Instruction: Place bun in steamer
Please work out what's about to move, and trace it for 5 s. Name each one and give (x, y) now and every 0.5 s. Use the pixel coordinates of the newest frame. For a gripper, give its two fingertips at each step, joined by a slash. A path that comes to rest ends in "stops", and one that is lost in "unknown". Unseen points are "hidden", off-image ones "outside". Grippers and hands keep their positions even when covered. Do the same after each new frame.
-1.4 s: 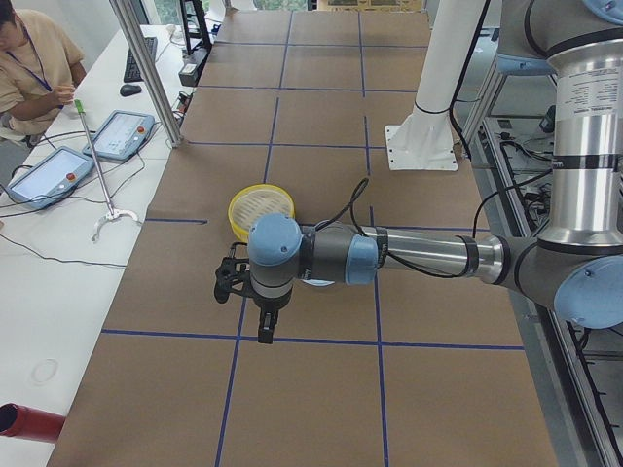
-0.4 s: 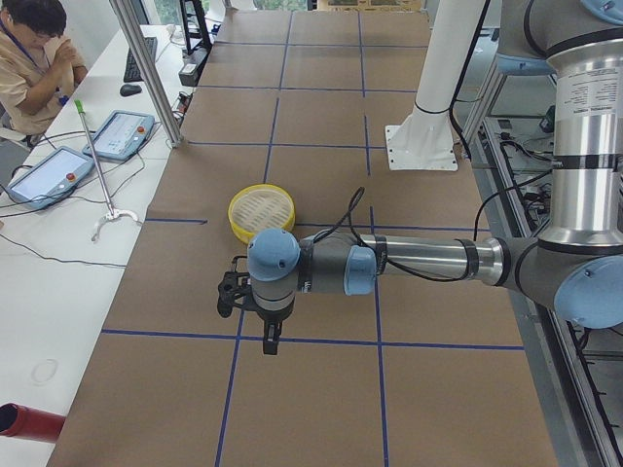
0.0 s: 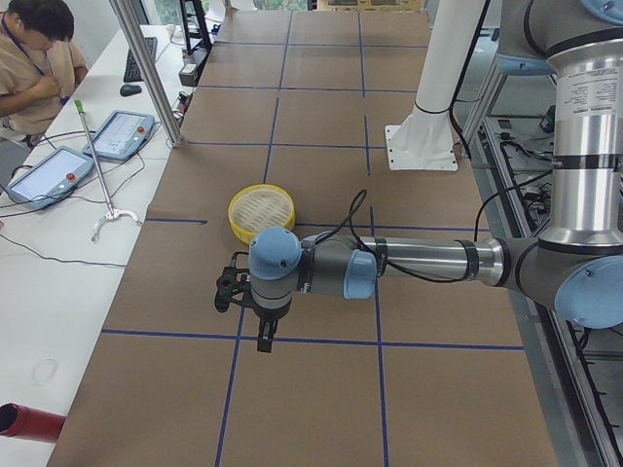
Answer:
pale round bun: hidden hidden hidden (316, 260) (316, 260) (316, 260) (316, 260) (312, 245) (300, 228) (268, 205) (264, 208)
robot's left gripper: (266, 344)/(274, 307) (265, 319)/(275, 287) (281, 276)/(287, 249) (304, 265)/(306, 241) (310, 269)/(311, 246) (314, 273)/(315, 251) (316, 270)/(316, 256) (314, 259)/(315, 252) (297, 230)/(298, 222) (268, 210)/(269, 203) (264, 216)/(265, 210)

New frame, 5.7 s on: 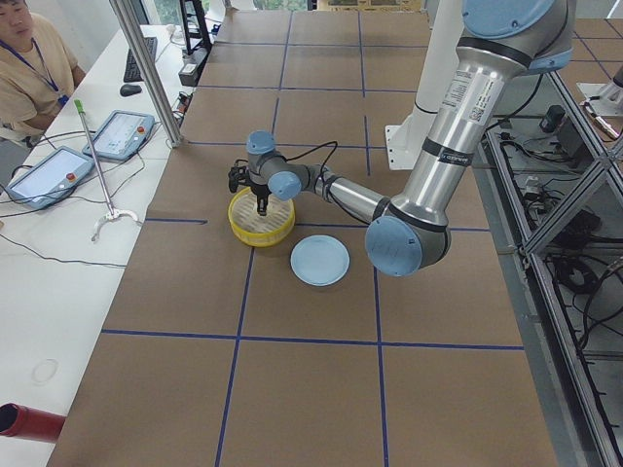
robot's left gripper: (263, 216)/(264, 209) (267, 218)/(268, 210) (267, 219)/(268, 210) (262, 220)/(264, 203) (240, 224)/(245, 203) (241, 297)/(252, 269) (272, 332)/(279, 299) (283, 334)/(289, 298) (283, 336)/(289, 300) (285, 339)/(290, 303) (282, 342)/(287, 306)

